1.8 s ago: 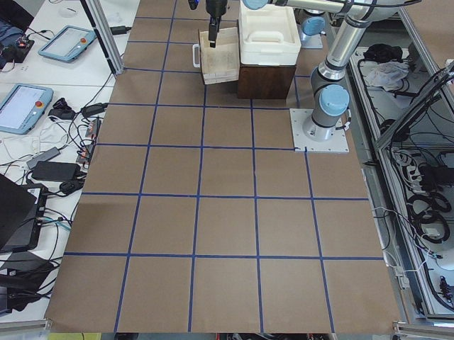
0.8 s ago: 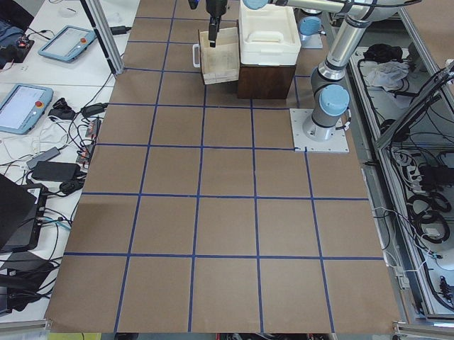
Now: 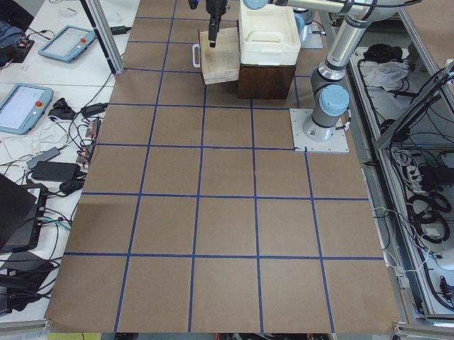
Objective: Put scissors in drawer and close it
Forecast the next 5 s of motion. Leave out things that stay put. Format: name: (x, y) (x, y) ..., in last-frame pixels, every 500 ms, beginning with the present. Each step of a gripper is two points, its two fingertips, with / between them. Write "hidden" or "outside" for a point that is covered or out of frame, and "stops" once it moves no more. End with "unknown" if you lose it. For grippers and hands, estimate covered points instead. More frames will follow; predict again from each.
robot's right gripper: outside outside (226, 3)/(214, 2) (226, 11)/(214, 9) (226, 12)/(214, 11) (224, 13)/(216, 12) (224, 12)/(217, 12) (222, 12)/(218, 11) (215, 2)/(211, 1) outside (200, 9)/(195, 7)

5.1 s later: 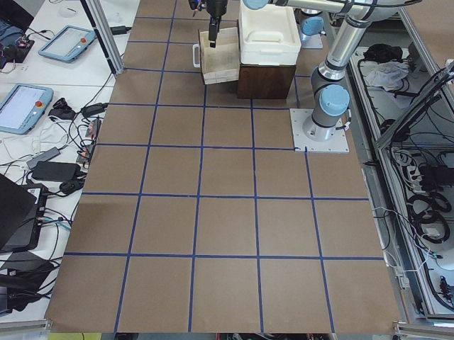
orange-handled scissors: (198, 9) (204, 27) (210, 45) (215, 48) (220, 51) (224, 54) stops
robot's left gripper: (213, 48)/(216, 34) (212, 48)/(216, 34) (212, 48)/(216, 34) (212, 48)/(216, 34) (213, 48)/(216, 34) (213, 48)/(216, 34) (213, 48)/(216, 34) (212, 48)/(216, 34) (206, 51)/(208, 37) (193, 47)/(192, 33) (179, 44)/(180, 30)
robot's right gripper: (201, 13)/(195, 12) (205, 36)/(200, 34) (214, 47)/(208, 46) (223, 52)/(217, 52) (227, 53)/(221, 53) (228, 55)/(223, 55) (231, 55)/(221, 55) (226, 41)/(209, 40) (219, 3)/outside outside outside

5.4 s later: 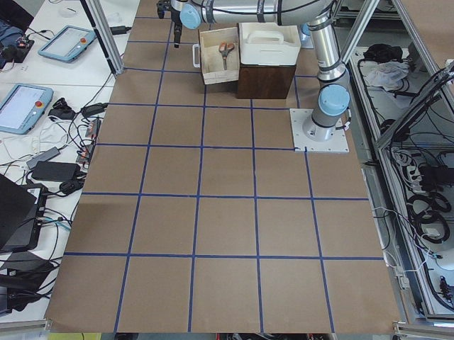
wooden drawer with white handle: (219, 55) (219, 55) (219, 55) (219, 55) (220, 55) (221, 55) (223, 55) (226, 54) (229, 54) (233, 53) (238, 53)
robot's left gripper: (177, 48)/(178, 36) (182, 58)/(183, 48) (181, 67)/(181, 57) (187, 73)/(186, 63) (190, 74)/(188, 64) (192, 73)/(190, 64) (197, 69)/(194, 59) (199, 65)/(196, 55) (201, 61)/(199, 52) (206, 56)/(204, 46) (211, 56)/(212, 46)

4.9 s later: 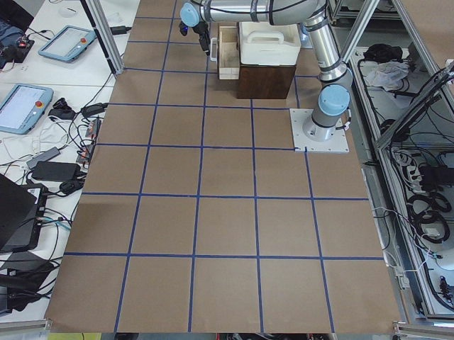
wooden drawer with white handle: (236, 53) (243, 53) (249, 53) (255, 52) stops
robot's left gripper: (210, 56)/(210, 45) (215, 57)/(218, 47) (224, 55)/(227, 45) (226, 55)/(229, 45) (226, 56)/(229, 45) (216, 50)/(219, 40) (210, 33)/(212, 21) (211, 27)/(213, 15) (209, 34)/(209, 21) (215, 44)/(215, 30) (211, 47)/(211, 34)

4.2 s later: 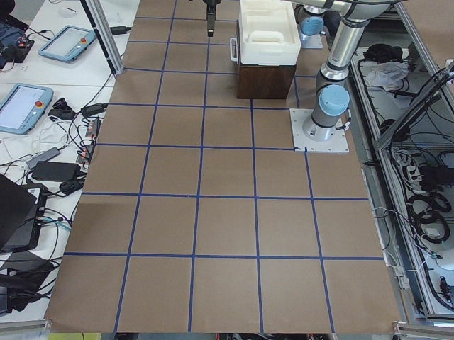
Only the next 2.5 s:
robot's left gripper: (210, 37)/(210, 24) (215, 46)/(215, 32) (207, 46)/(207, 32) (200, 43)/(200, 30) stops

